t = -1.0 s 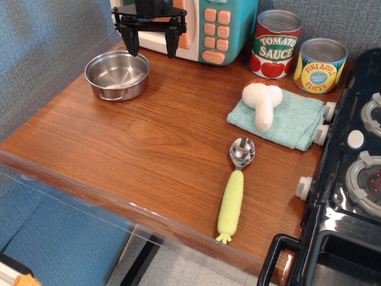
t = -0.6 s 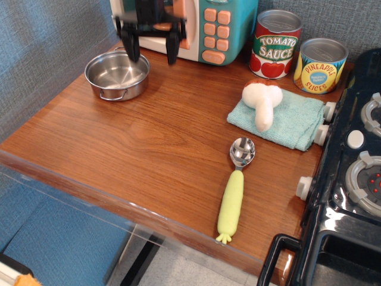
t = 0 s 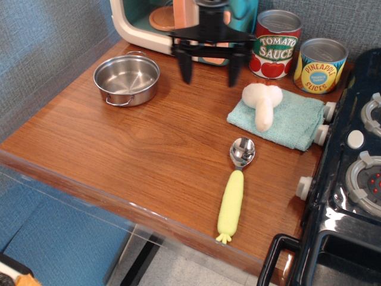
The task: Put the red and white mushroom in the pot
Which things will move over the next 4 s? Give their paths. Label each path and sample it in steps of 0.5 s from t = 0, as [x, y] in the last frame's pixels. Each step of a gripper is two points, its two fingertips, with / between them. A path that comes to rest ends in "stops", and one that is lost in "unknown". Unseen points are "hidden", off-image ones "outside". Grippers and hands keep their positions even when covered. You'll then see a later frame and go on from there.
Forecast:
red and white mushroom: [263, 102] [263, 102] [263, 102] [261, 87] [210, 57] [143, 64] [127, 71] [126, 74] [124, 74]
black robot gripper: [187, 83]/[232, 86] [246, 99]/[295, 104] [245, 125]/[286, 133] [248, 107]/[272, 110] [199, 76]/[220, 78] [134, 79]/[151, 80] [113, 80]/[144, 82] [122, 73]/[160, 79] [144, 61]/[181, 71]

